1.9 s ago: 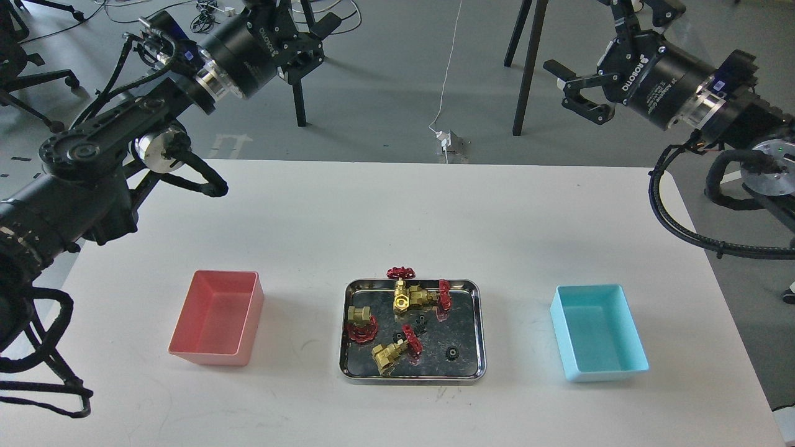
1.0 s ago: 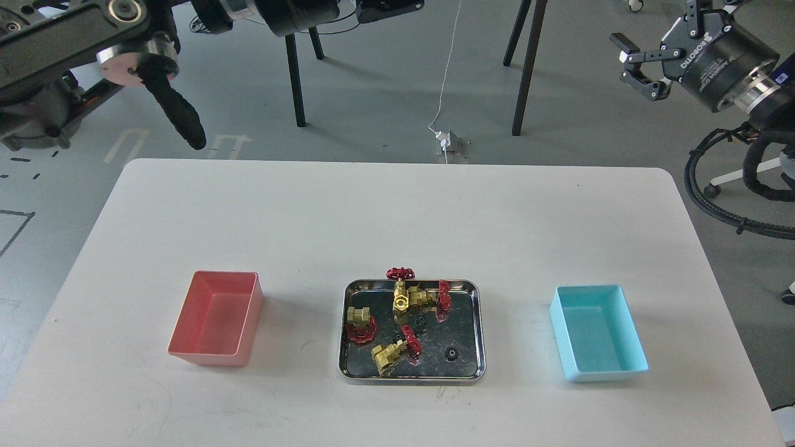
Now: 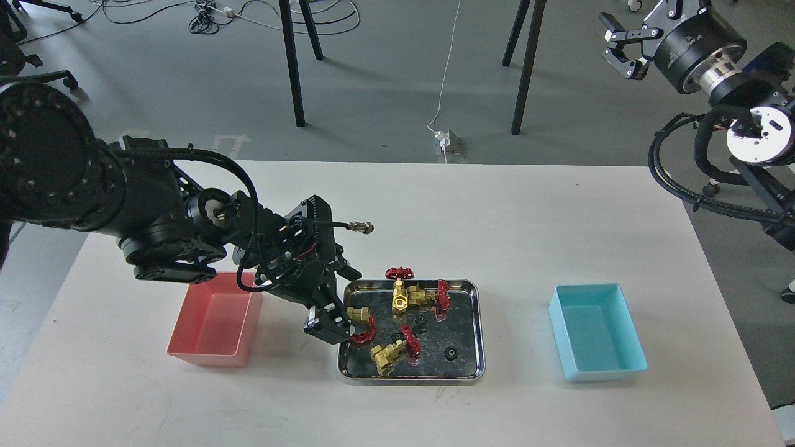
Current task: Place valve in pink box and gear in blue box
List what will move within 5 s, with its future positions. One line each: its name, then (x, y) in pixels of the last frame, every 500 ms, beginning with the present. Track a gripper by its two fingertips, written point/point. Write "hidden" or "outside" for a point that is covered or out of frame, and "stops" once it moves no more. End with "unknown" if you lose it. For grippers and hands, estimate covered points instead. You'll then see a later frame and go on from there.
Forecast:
brass valve with red handwheel: (360, 324) (360, 324) (360, 324) (363, 319) (295, 245) (215, 235) (197, 281) (209, 298) (219, 311) (227, 315) (233, 307)
robot's left gripper: (355, 324)/(348, 277) (351, 329)/(344, 295) (350, 325)/(347, 304) (351, 314)/(351, 312) (324, 215)/(323, 213) (178, 253)/(177, 251) (177, 286)/(175, 284) (194, 296)/(192, 294) (204, 313)/(202, 309) (217, 324)/(206, 305) (225, 320)/(210, 293)
robot's right gripper: outside/(605, 12) outside/(607, 26) outside/(610, 40) outside/(611, 45) outside outside outside outside outside/(599, 3) outside/(607, 15) outside/(606, 12)

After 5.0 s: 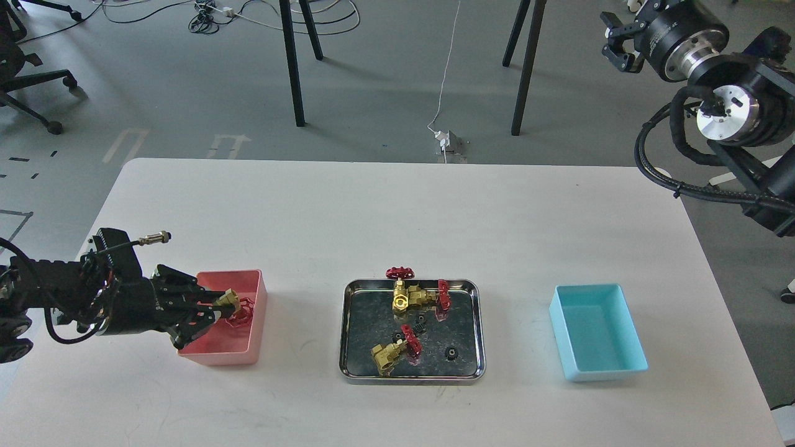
robot's left gripper: (225, 320)/(210, 293) (222, 305)/(222, 304) (224, 306)/(224, 306) (230, 311)/(220, 293) (244, 288)/(225, 259) (282, 10)/(274, 46) outside outside outside outside outside/(362, 3)
robot's right gripper: outside/(606, 12) outside/(610, 15) outside/(610, 17) outside/(610, 23) outside/(610, 27) (477, 107)/(510, 127) (455, 320)/(478, 278) (453, 360)/(461, 336) (441, 359)/(447, 339) (445, 358)/(451, 339) (452, 361)/(458, 343)

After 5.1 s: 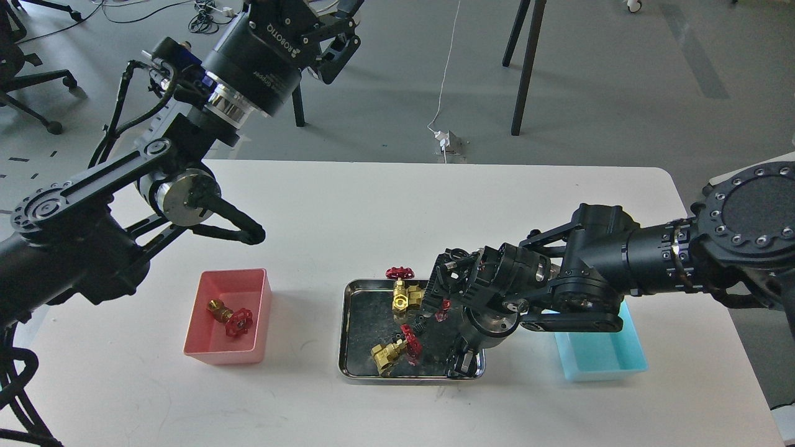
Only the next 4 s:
small black gear: hidden hidden hidden hidden hidden hidden (607, 306) (607, 323) (606, 337)
robot's left gripper: outside/(363, 4) outside/(365, 8) outside/(372, 12) outside/(383, 17) outside/(392, 20) outside/(402, 24) outside/(430, 47) outside/(418, 47) outside
robot's right gripper: (452, 361)/(458, 342) (454, 359)/(460, 341) (453, 358)/(459, 342) (454, 351)/(459, 340) (453, 347)/(455, 344) (451, 270)/(453, 267) (604, 312)/(612, 305) (587, 293)/(628, 272) outside

